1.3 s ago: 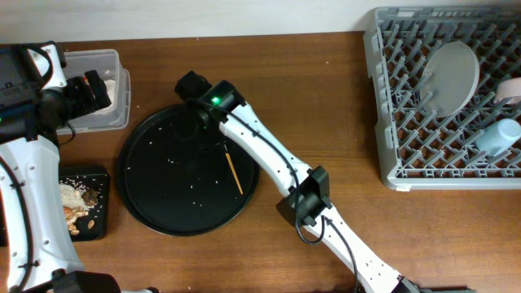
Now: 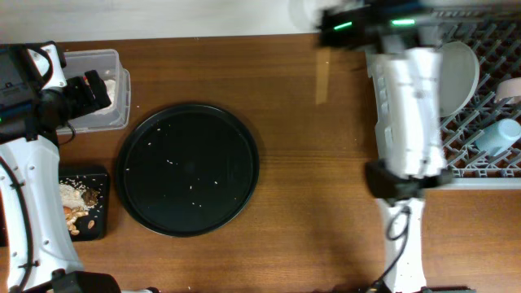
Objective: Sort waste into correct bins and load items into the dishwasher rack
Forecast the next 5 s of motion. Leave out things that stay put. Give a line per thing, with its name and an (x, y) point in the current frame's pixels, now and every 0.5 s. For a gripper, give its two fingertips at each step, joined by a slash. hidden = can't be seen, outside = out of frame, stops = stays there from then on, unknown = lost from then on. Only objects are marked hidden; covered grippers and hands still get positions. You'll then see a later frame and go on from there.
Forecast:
wooden chopstick: (323, 65) (361, 81) (392, 94) hidden hidden hidden (394, 105) stops
robot's right gripper: (337, 26)/(337, 26) (408, 52)/(408, 52) (390, 68)/(416, 72) (386, 68)/(414, 73) (321, 142)/(368, 132) (315, 147)/(361, 136) (336, 160)/(383, 140) (362, 181)/(407, 165) (366, 173)/(411, 162) (382, 169)/(427, 170) (377, 175)/(420, 176)

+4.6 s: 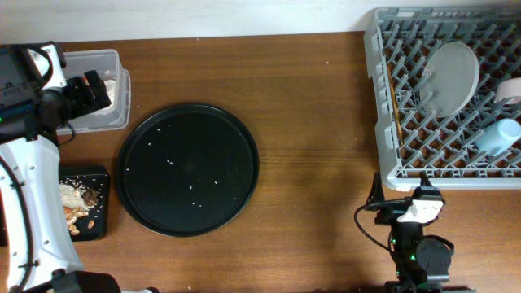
robot's left gripper: (58, 98)/(103, 84) (58, 98)/(103, 84) (58, 98)/(103, 84) (42, 96)/(93, 81) (109, 149)/(156, 145) (151, 172)/(191, 177) (143, 177)/(187, 182) (131, 186)/(176, 187) stops

